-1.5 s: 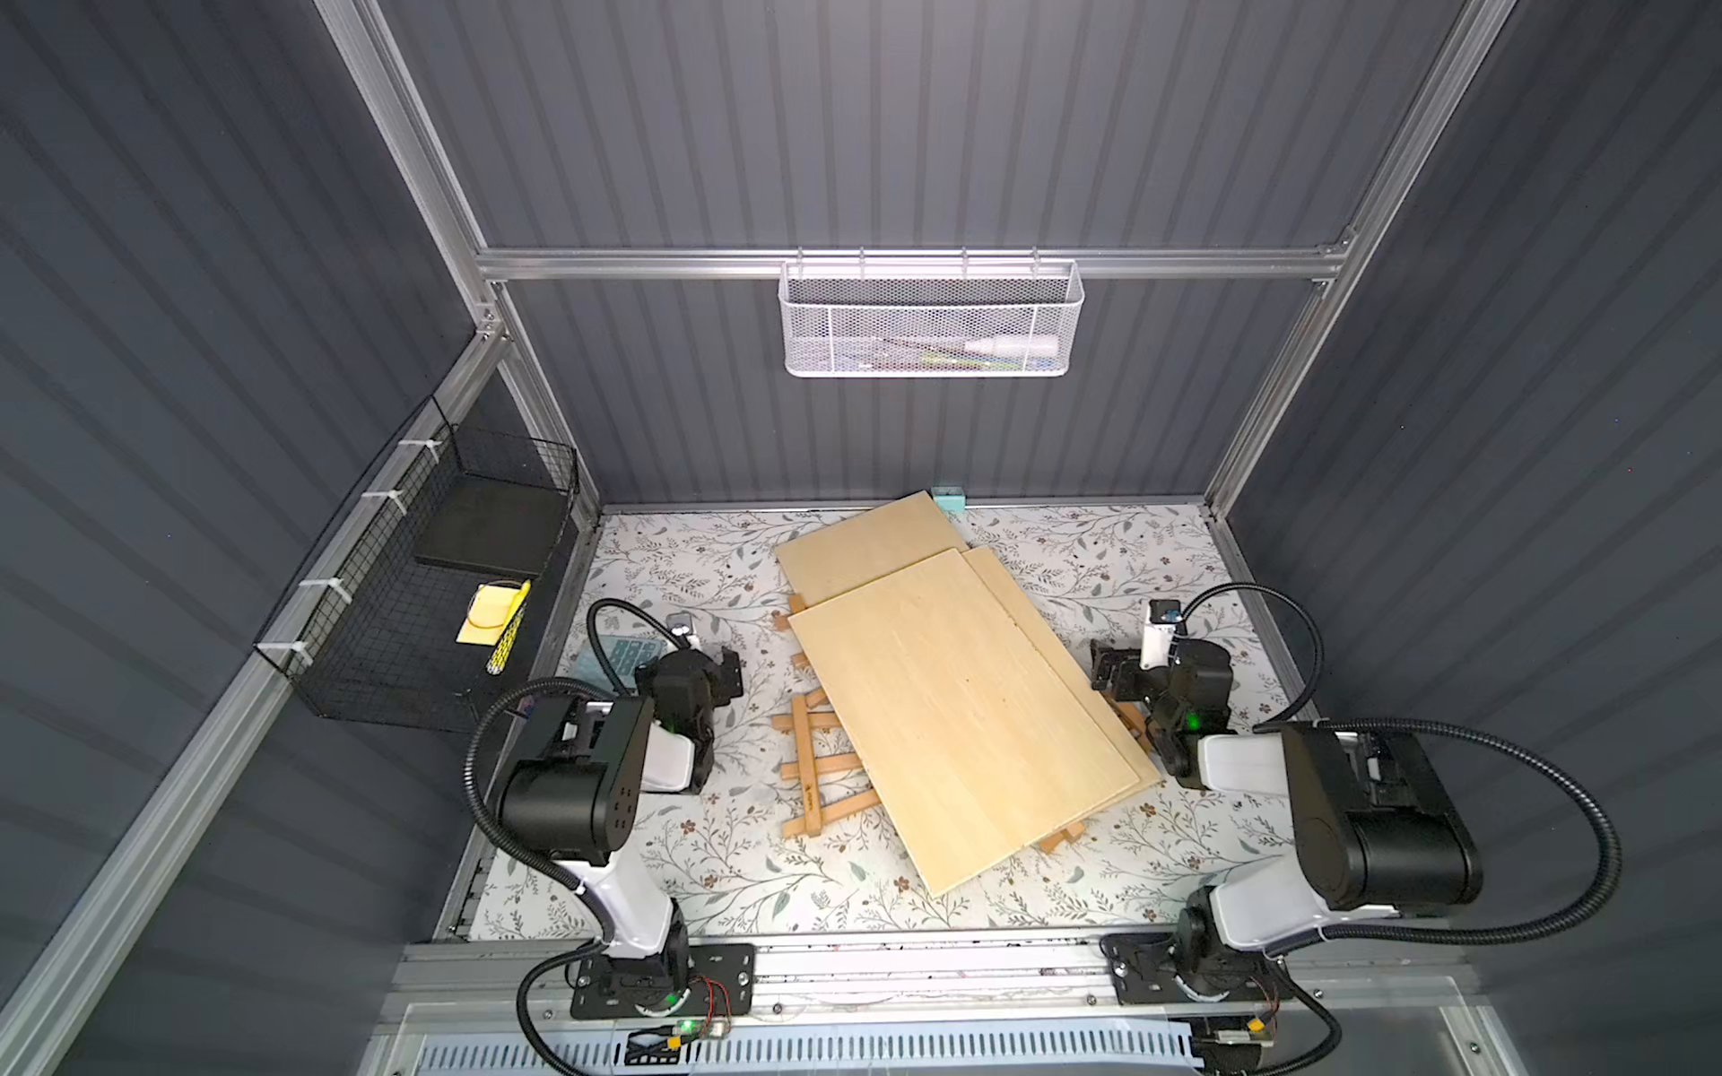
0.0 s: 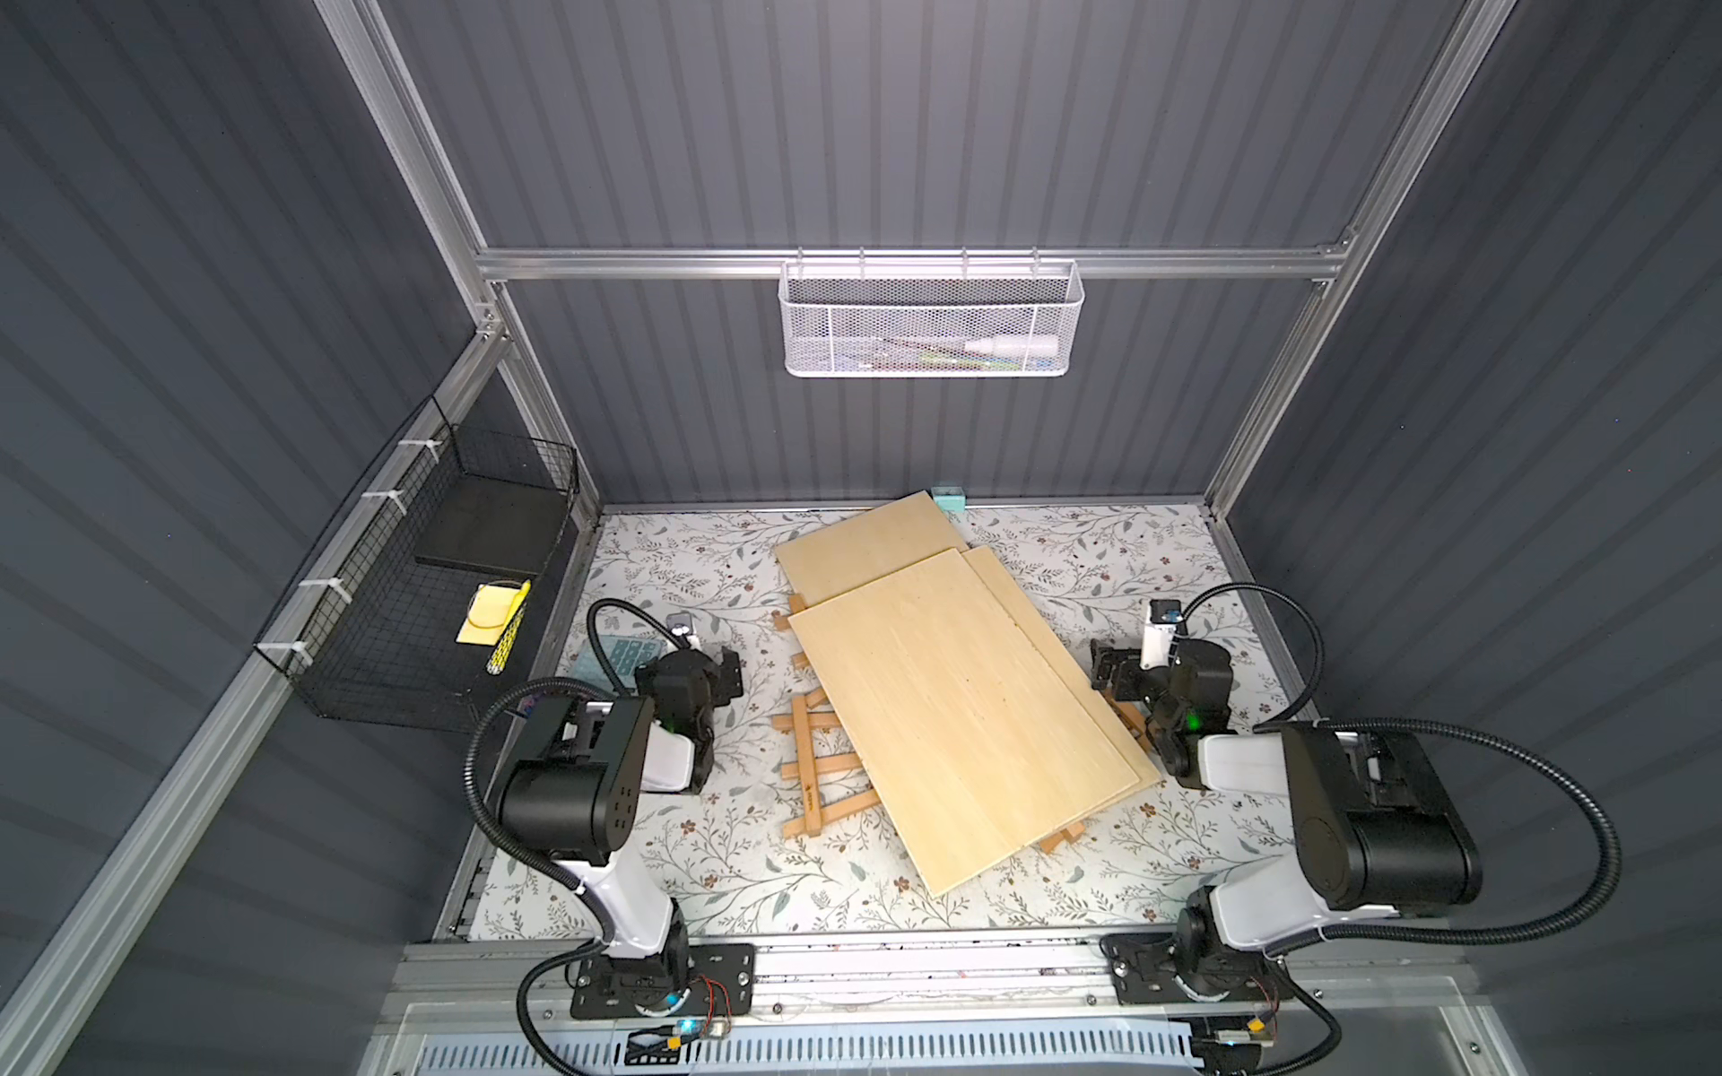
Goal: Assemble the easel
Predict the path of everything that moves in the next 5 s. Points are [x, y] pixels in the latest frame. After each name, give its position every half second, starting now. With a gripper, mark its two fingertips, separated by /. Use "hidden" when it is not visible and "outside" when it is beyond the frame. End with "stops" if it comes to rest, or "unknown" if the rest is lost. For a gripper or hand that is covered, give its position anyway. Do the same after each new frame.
light plywood board: [952, 702] [952, 702] [952, 702] [952, 702] [947, 704] [937, 706] [931, 702] [932, 675] [937, 640] [902, 539] [868, 544]
light plywood board: [979, 691] [979, 691] [979, 691] [979, 691] [979, 691] [979, 693] [979, 696] [973, 697] [966, 697] [962, 696] [934, 689]
robot's left gripper: [658, 661]/[721, 652] [719, 562]/[783, 558] [810, 643]/[870, 635] [811, 695]/[872, 682] [833, 729]/[893, 719] [832, 747]/[891, 741] [841, 742]/[888, 737] [885, 686]/[908, 680] [905, 650]/[909, 647] [867, 568]/[873, 566] [843, 569]/[849, 568]
robot's right gripper: [1092, 644]/[1154, 642] [1122, 542]/[1190, 554] [1070, 616]/[1128, 627] [1020, 652]/[1072, 650] [1016, 672]/[1066, 677] [985, 687]/[1035, 688] [977, 683]/[1026, 683] [946, 669]/[991, 666] [976, 638]/[1023, 646] [1030, 684]/[1081, 706] [967, 679]/[1017, 691]

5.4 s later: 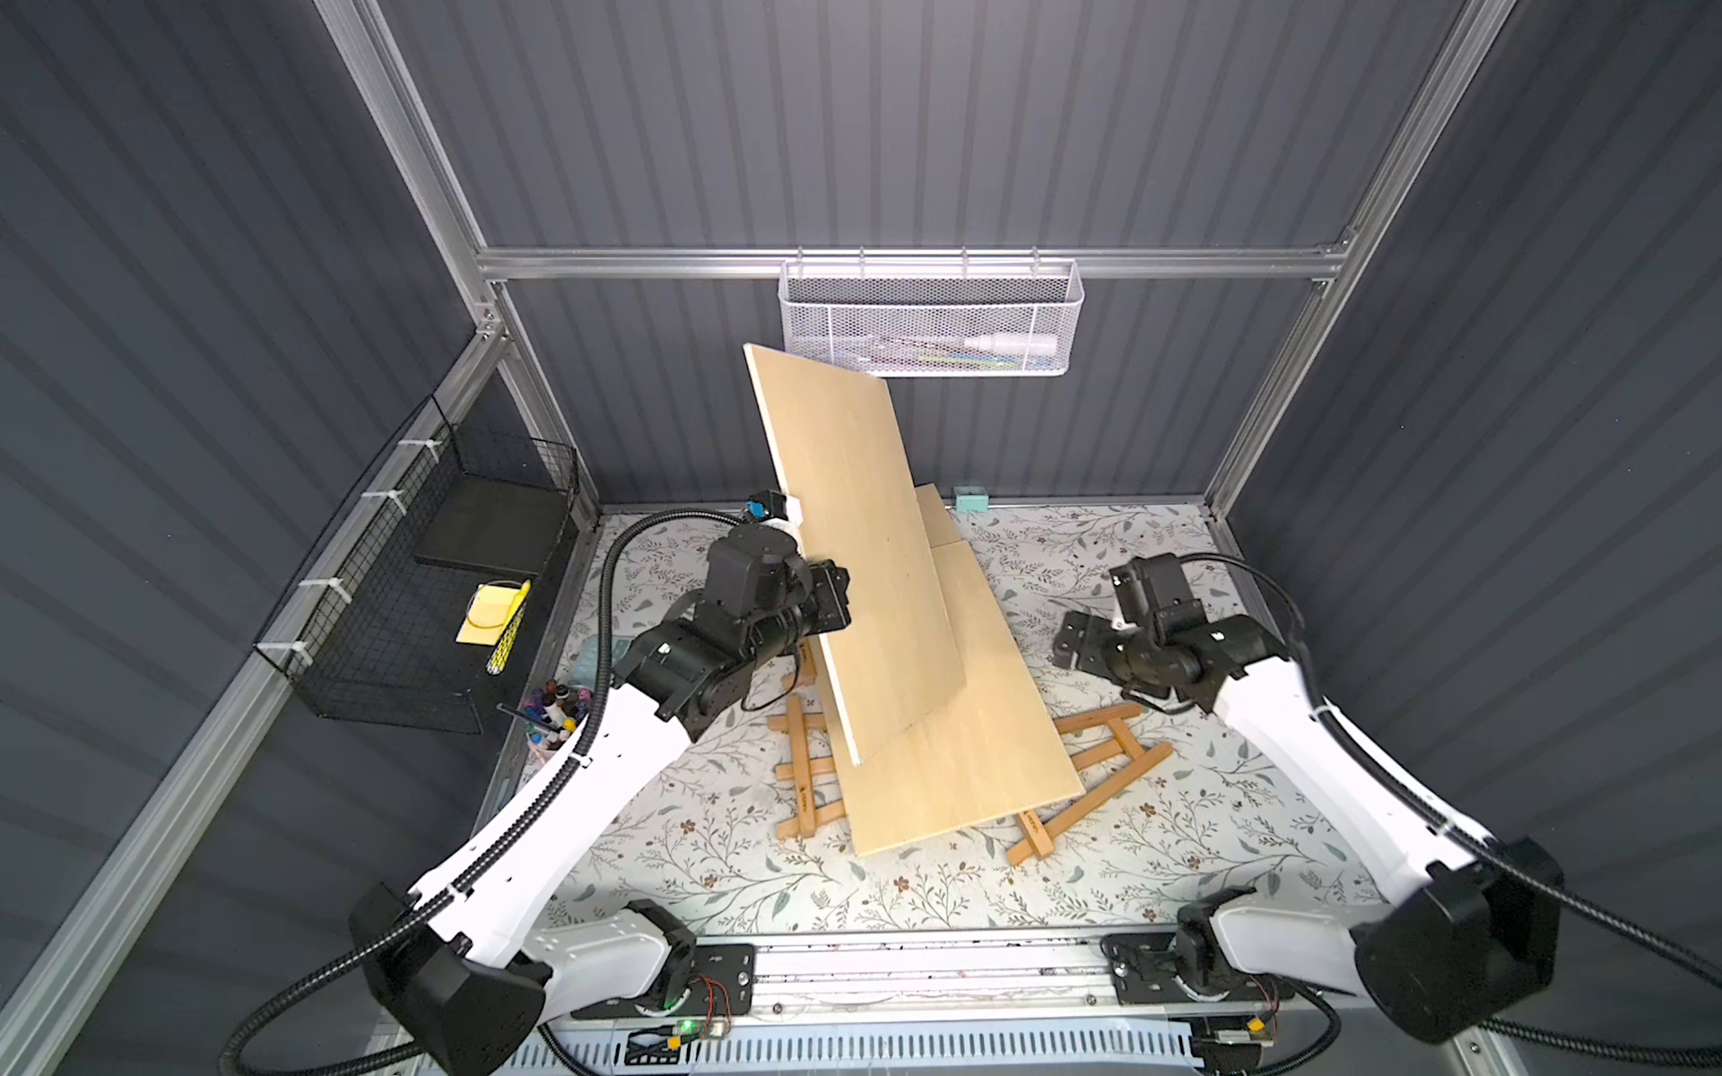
light plywood board: [858, 549] [850, 551] [842, 551] [829, 551] stops
small wooden easel frame: [1073, 772] [1073, 772] [1073, 772] [1082, 775] [1192, 689] [1173, 608] [1103, 650] [1109, 648] [1096, 657] [1083, 660] [1100, 664]
robot's right gripper: [1053, 644]/[1120, 665] [1126, 751]/[1184, 787] [1116, 773]/[1152, 796] [1125, 759]/[1137, 768] [1268, 687]/[1280, 699] [1248, 598]/[1258, 610] [1164, 637]/[1176, 646] [1183, 635]/[1194, 644] [1164, 646]/[1175, 655] [1136, 645]/[1146, 654] [1159, 648]/[1168, 657]

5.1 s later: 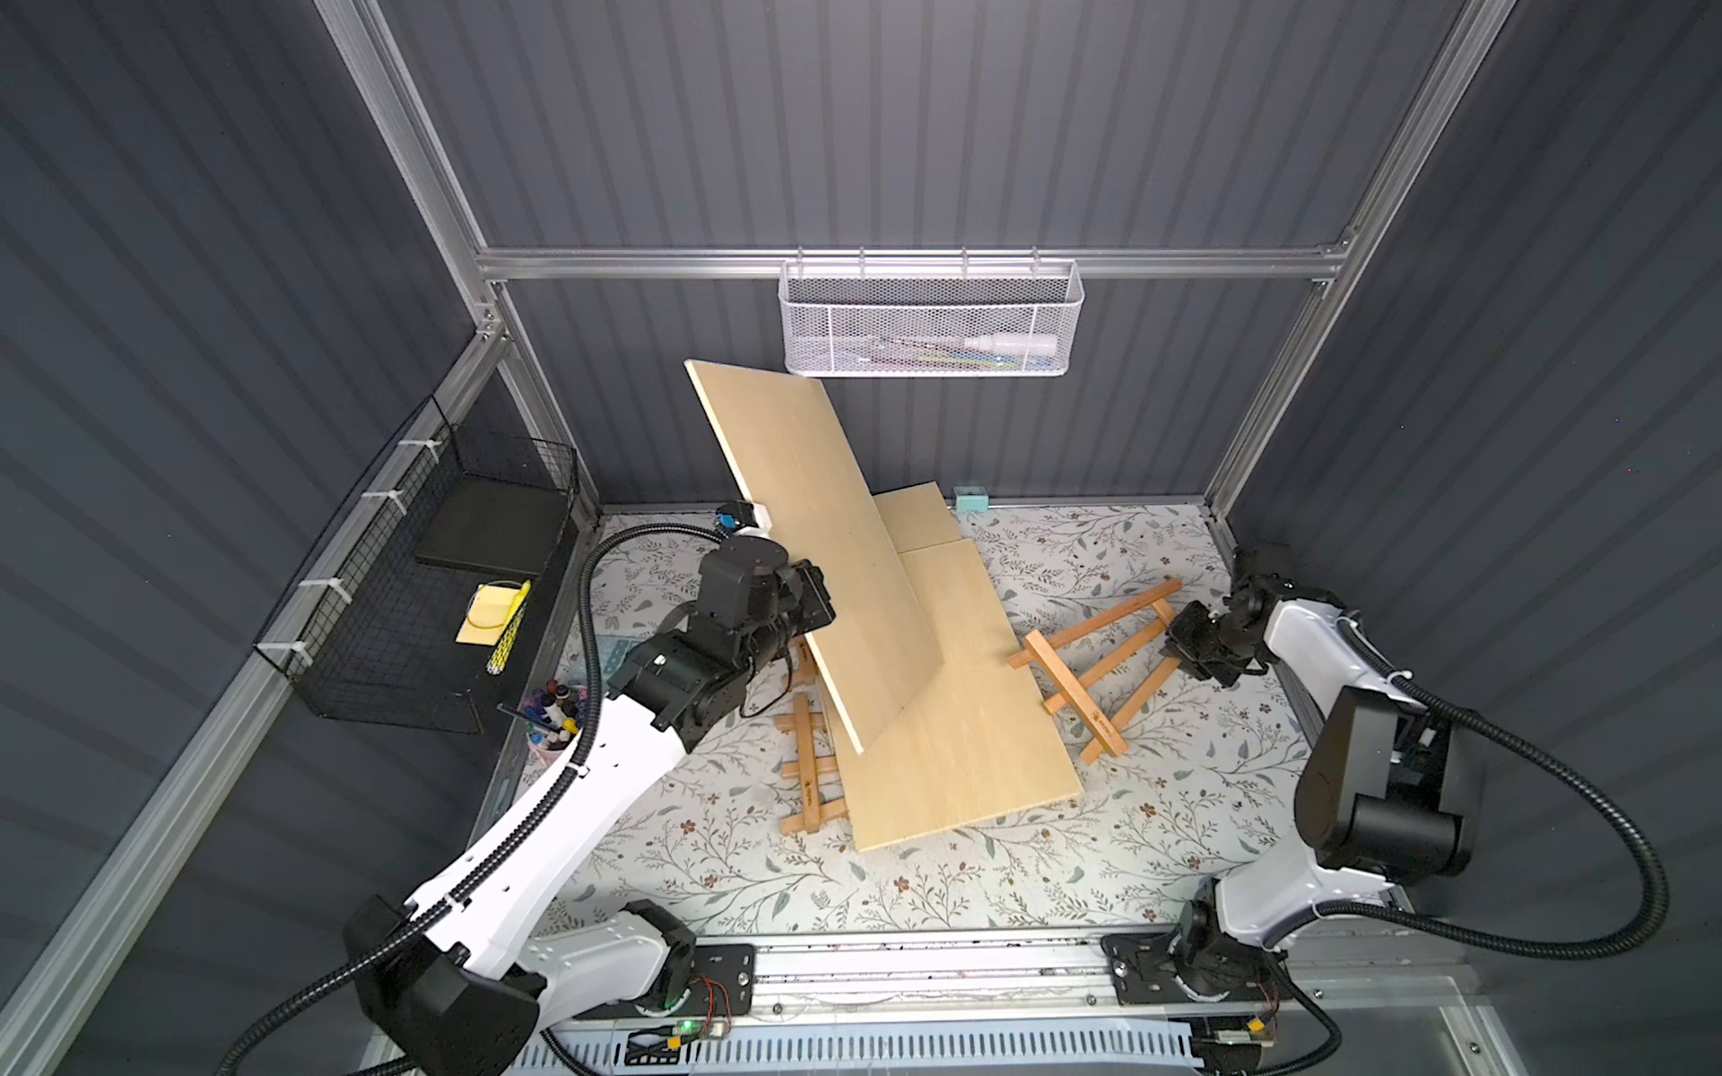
small wooden easel frame: [1103, 664] [1107, 670] [1102, 672] [1092, 676] [1082, 685] [1049, 678] [1061, 626] [1113, 584] [1142, 570] stops
robot's right gripper: [1163, 652]/[1173, 661] [1169, 657]/[1178, 667] [1154, 665]/[1163, 675] [1158, 659]/[1169, 668] [1148, 667]/[1159, 676] [1119, 657]/[1128, 669] [1110, 635]/[1117, 647] [1184, 550]/[1198, 559] [1190, 562]/[1205, 567] [1177, 554]/[1191, 561] [1162, 576]/[1214, 603]

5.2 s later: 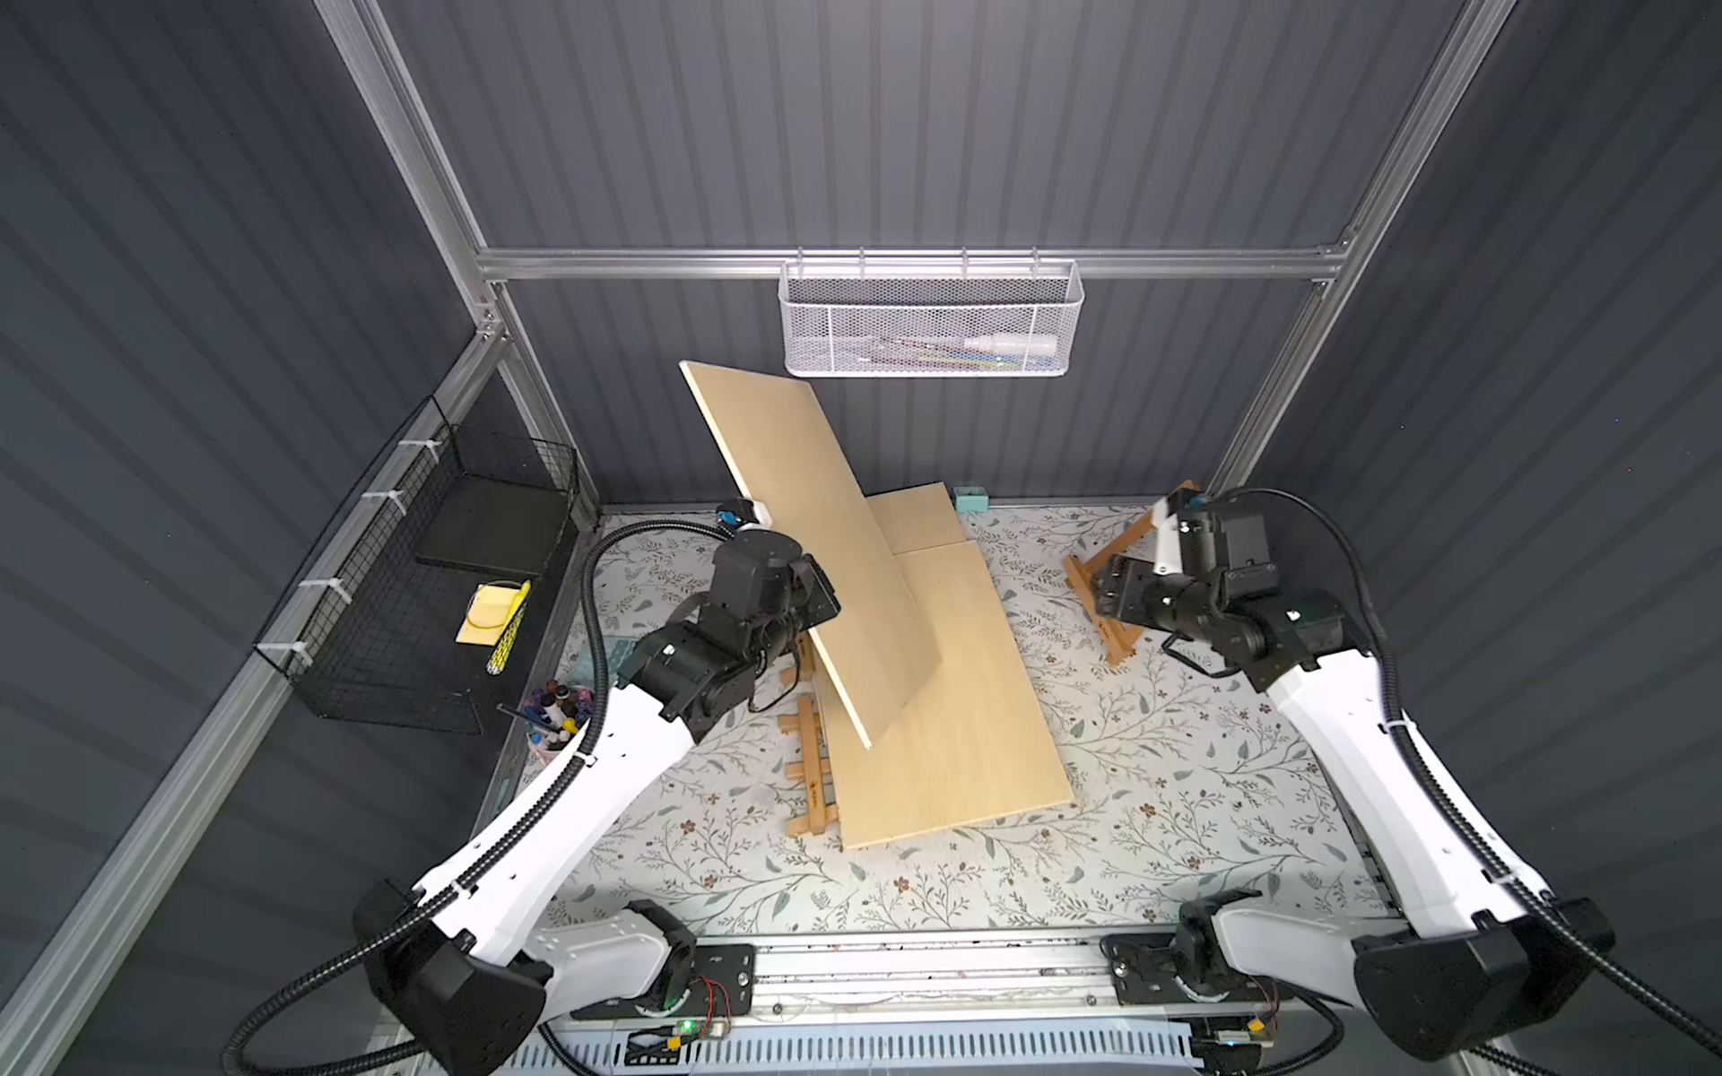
light plywood board: [818, 543] [808, 548] [800, 554] [795, 561] [801, 550] [812, 539] [824, 537] [841, 544] [859, 551] [877, 558] [888, 563]
robot's left gripper: [811, 572]/[817, 569] [796, 572]/[802, 568] [783, 571]/[788, 566] [805, 569]/[809, 563] [825, 564]/[828, 558] [841, 555]/[845, 549] [844, 552]/[847, 546] [869, 531]/[880, 493] [873, 526]/[884, 489] [873, 518]/[884, 484] [869, 512]/[882, 470]
robot's right gripper: [1096, 580]/[1151, 594] [906, 722]/[937, 669] [912, 721]/[939, 657] [907, 659]/[936, 609] [913, 646]/[937, 606] [922, 631]/[940, 602] [930, 615]/[942, 597] [941, 629]/[951, 614] [953, 619]/[961, 608] [956, 606]/[963, 597] [955, 588]/[959, 583]

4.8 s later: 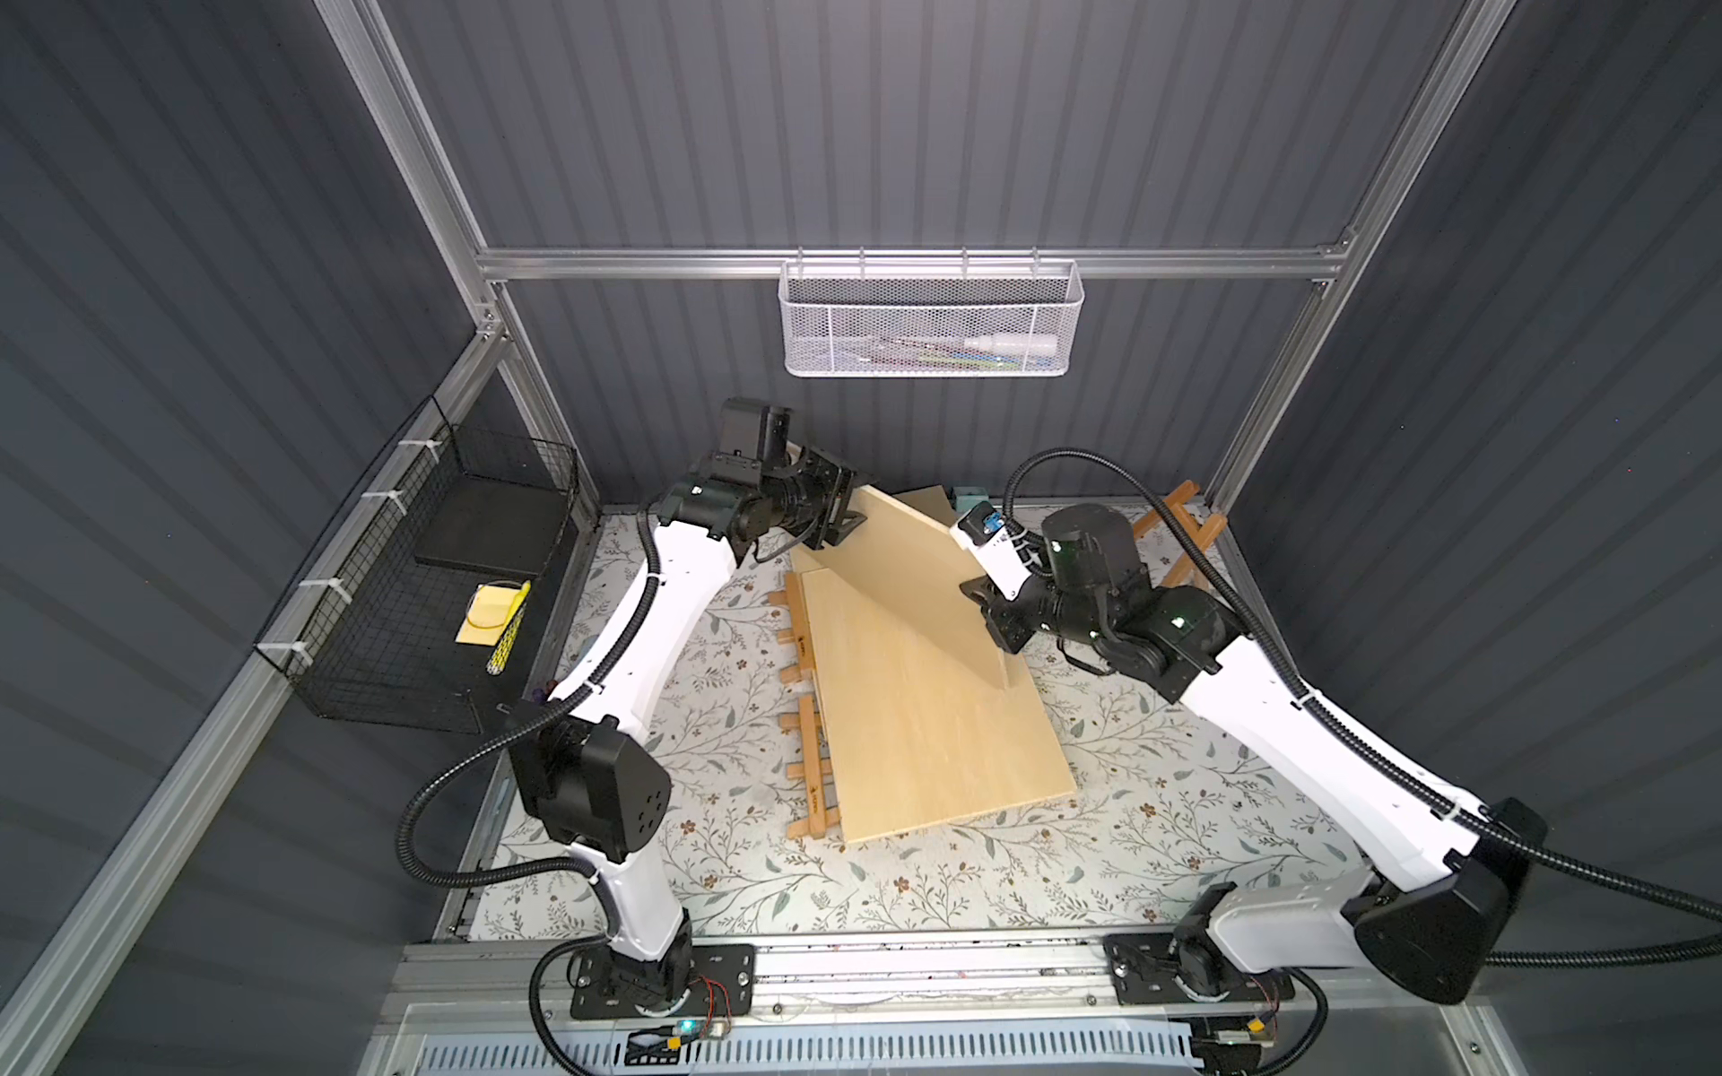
light plywood board: [888, 562] [888, 565] [919, 571] [936, 566] [959, 547] [1006, 530] [1075, 544] [1088, 546] [1085, 542] [1082, 539] [1060, 550]
robot's left gripper: [869, 515]/[881, 479] [866, 515]/[885, 460] [835, 516]/[857, 462] [816, 498]/[838, 433] [787, 475]/[806, 409] [781, 492]/[802, 426] [779, 496]/[800, 429] [780, 502]/[802, 437] [780, 506]/[802, 440] [788, 509]/[810, 444] [932, 527]/[952, 467]
robot's right gripper: [958, 591]/[961, 588] [964, 584]/[968, 580] [1032, 593]/[1036, 589] [1032, 598]/[1036, 593] [1038, 590]/[1042, 585] [1083, 569]/[1088, 564] [1121, 569]/[1126, 564] [1128, 552]/[1134, 548] [1113, 531]/[1119, 527] [1100, 524]/[1105, 519] [1091, 557]/[1096, 552]

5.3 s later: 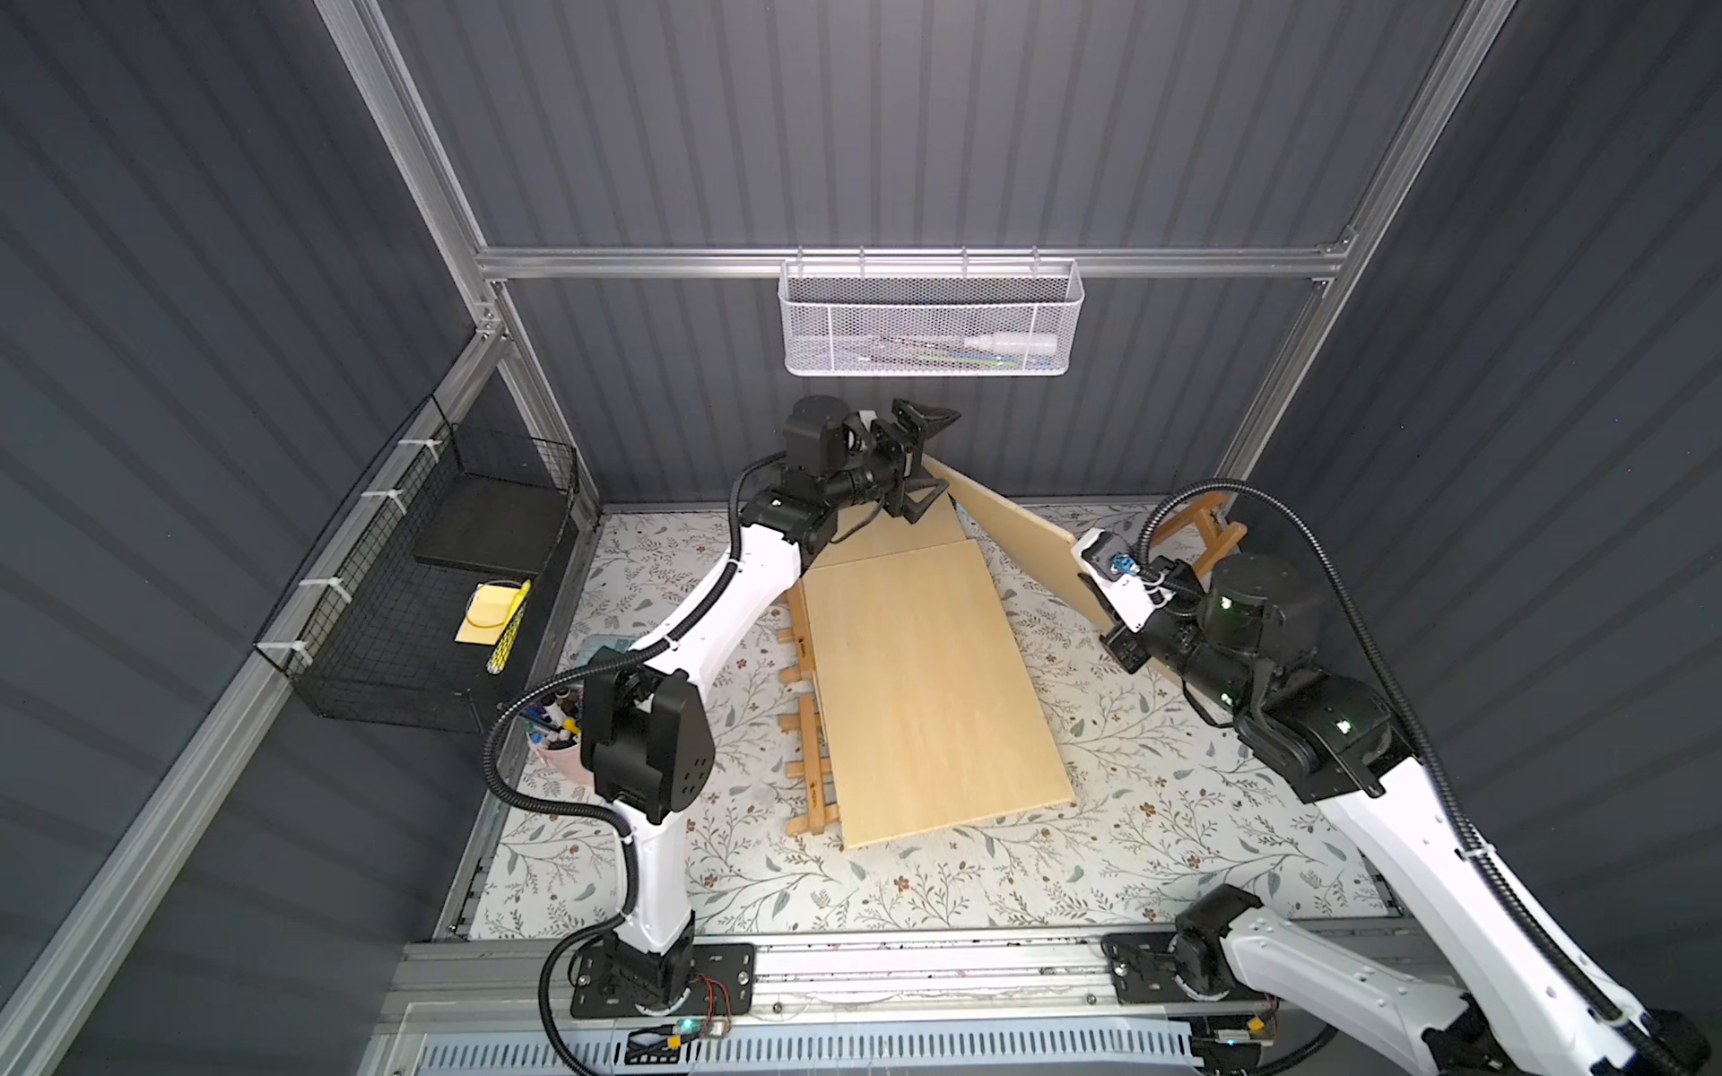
light plywood board: [1044, 560] [1027, 583] [1014, 592] [1003, 592] [978, 568] [957, 550] [963, 576] [962, 577] [961, 578] [967, 580] [985, 586]
robot's left gripper: [948, 481]/[959, 417] [940, 557]/[965, 494] [935, 575]/[952, 534] [936, 562]/[938, 558] [916, 544]/[918, 539] [889, 507]/[892, 502] [932, 541]/[937, 539] [926, 533]/[931, 532] [914, 530]/[920, 530] [955, 537]/[961, 537] [973, 543]/[979, 543]
robot's right gripper: [1082, 575]/[1087, 570] [1041, 593]/[1046, 588] [1014, 621]/[1019, 615] [1000, 630]/[1003, 623] [975, 664]/[1010, 620] [1121, 629]/[1191, 627] [1223, 500]/[1285, 528] [1221, 502]/[1274, 525] [1183, 524]/[1229, 542] [1127, 565]/[1169, 580] [1118, 561]/[1156, 581]

